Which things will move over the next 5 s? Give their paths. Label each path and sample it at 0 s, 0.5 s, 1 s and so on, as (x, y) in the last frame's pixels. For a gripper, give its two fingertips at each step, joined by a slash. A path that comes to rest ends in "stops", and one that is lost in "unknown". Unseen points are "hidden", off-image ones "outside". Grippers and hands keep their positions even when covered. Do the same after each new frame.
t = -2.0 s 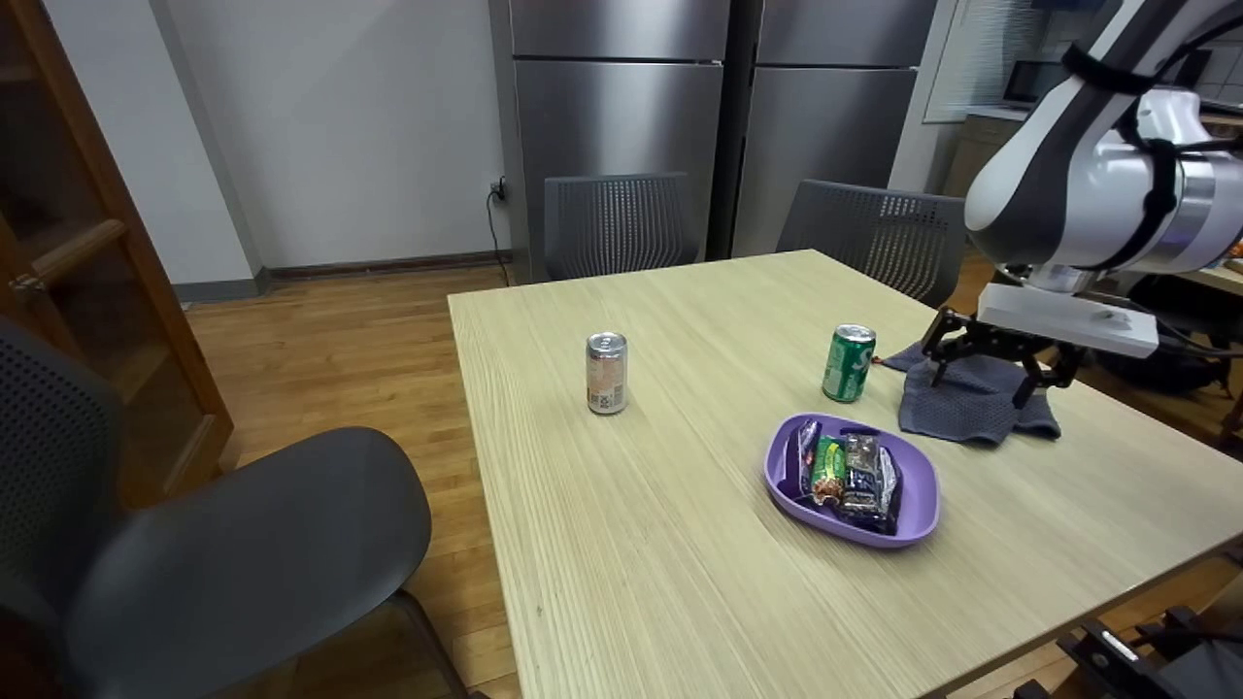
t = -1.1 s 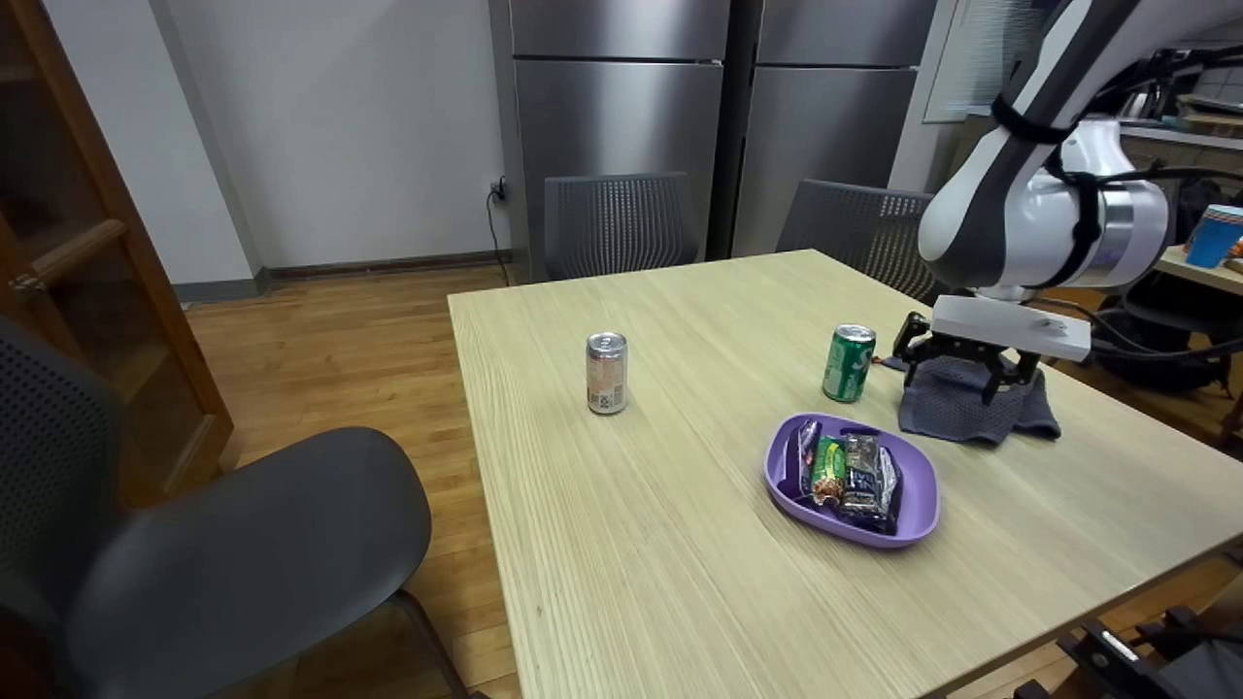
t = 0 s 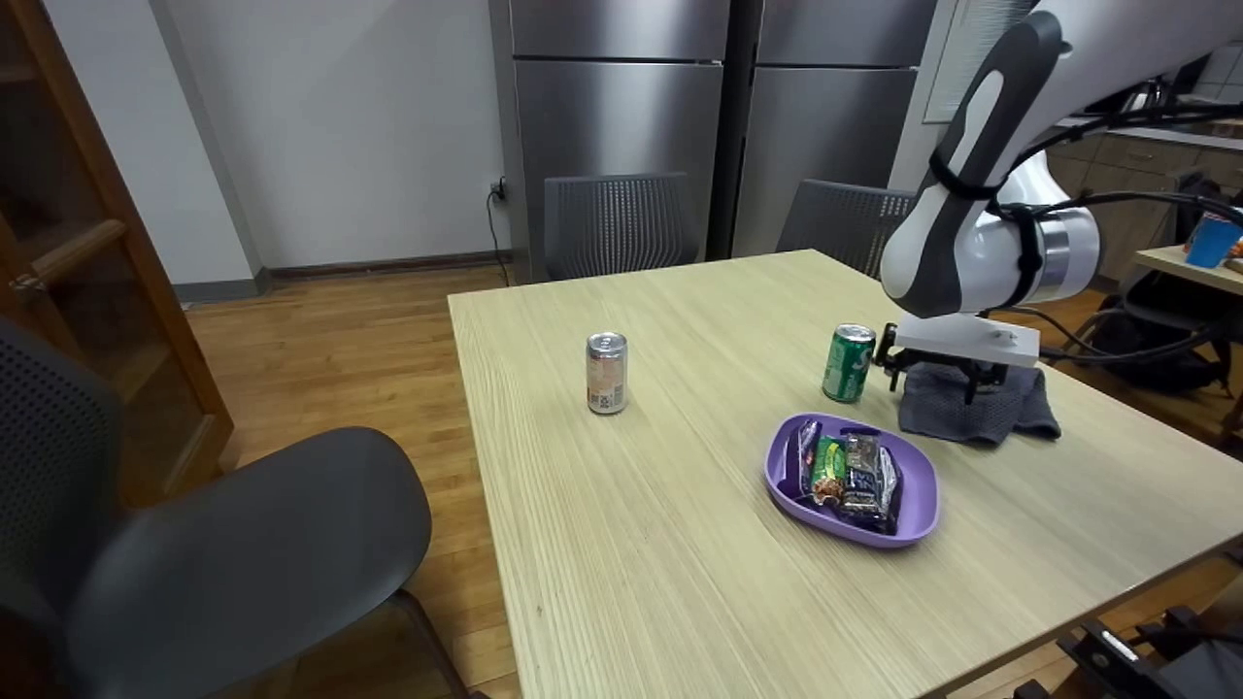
gripper: (965, 399)/(896, 390) (968, 401)/(899, 393) (970, 402)/(901, 396) (974, 398)/(905, 393) (983, 398)/(913, 397) (985, 400)/(917, 400) (964, 406)/(936, 406) (950, 404)/(947, 404) (943, 387)/(939, 387) (946, 379)/(942, 379) (944, 374)/(941, 374)

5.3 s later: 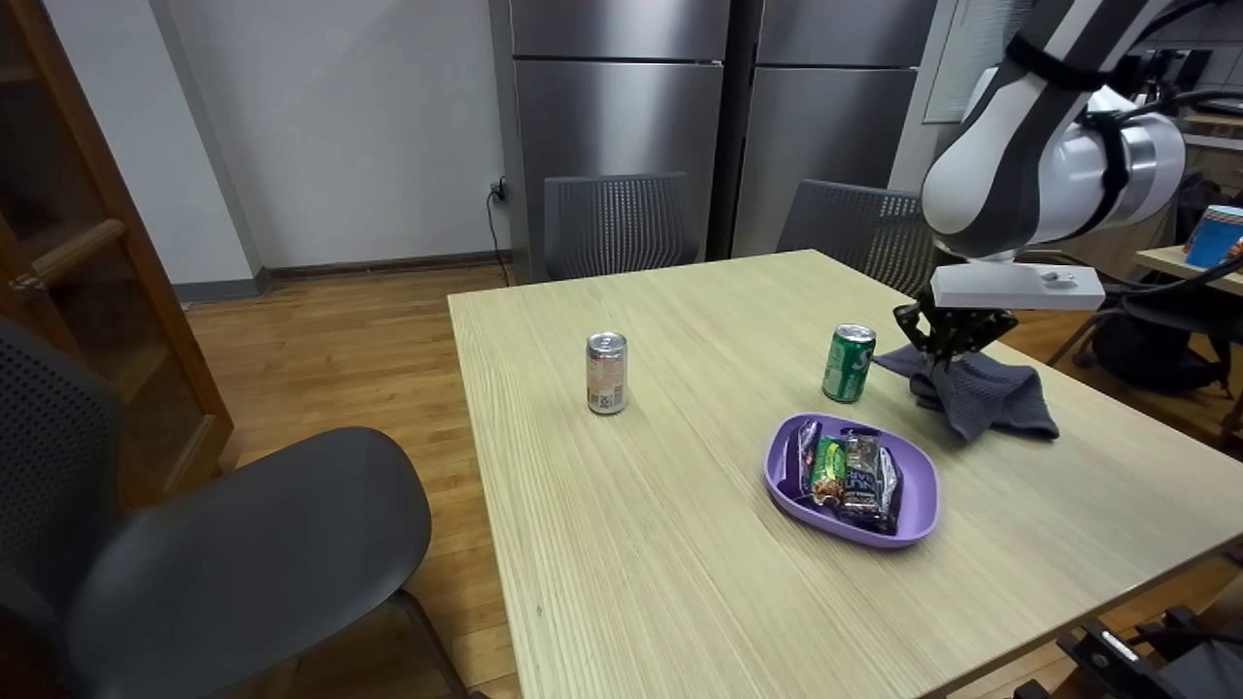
dark gray towel: (975, 390) (966, 396) (956, 401) (946, 405) (933, 414) (914, 431) (889, 449) (871, 467) stops
gripper: (937, 373)/(933, 373) (921, 376)/(918, 376) (900, 386)/(897, 386) (877, 402)/(873, 403) (846, 419)/(842, 419) (805, 437)/(801, 438) (764, 461)/(760, 462) (735, 489)/(731, 491) (725, 488)/(721, 490) (730, 486)/(726, 487) (748, 477)/(740, 480)

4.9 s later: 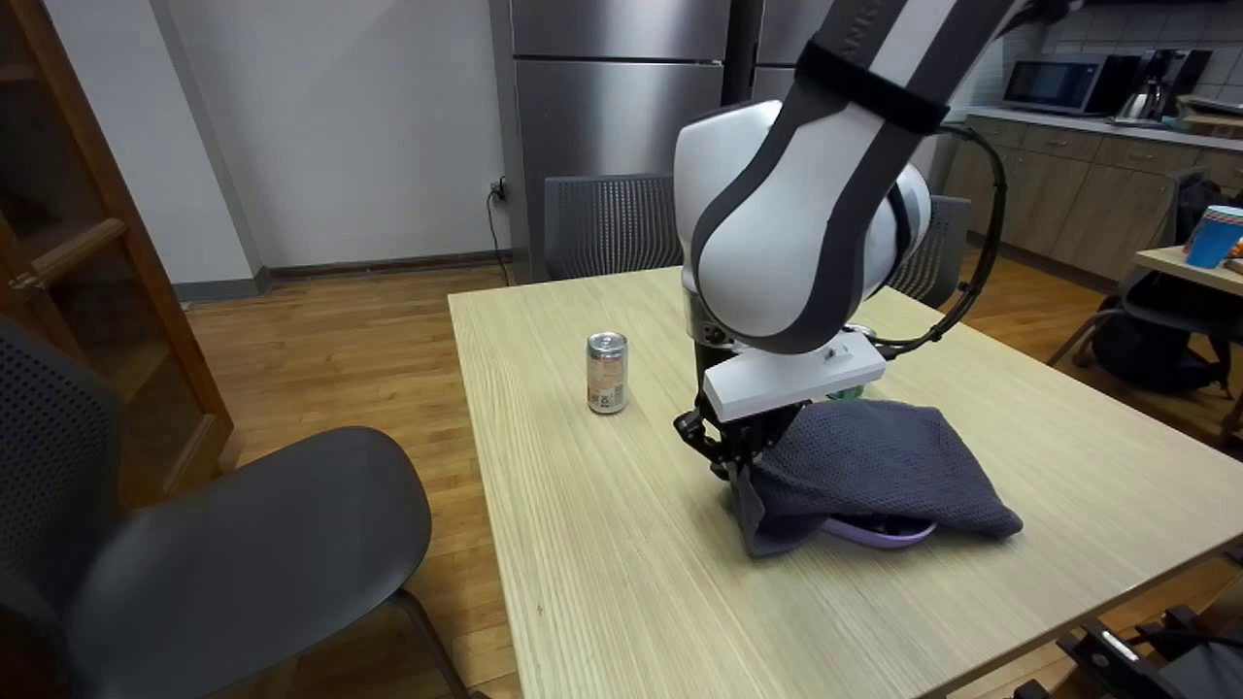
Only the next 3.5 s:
gripper: (743, 479)/(738, 481) (765, 462)/(727, 475) (787, 443)/(717, 466) (797, 434)/(726, 455) (810, 422)/(738, 440) (820, 411)/(747, 427) (845, 404)/(770, 416) (875, 396)/(800, 404)

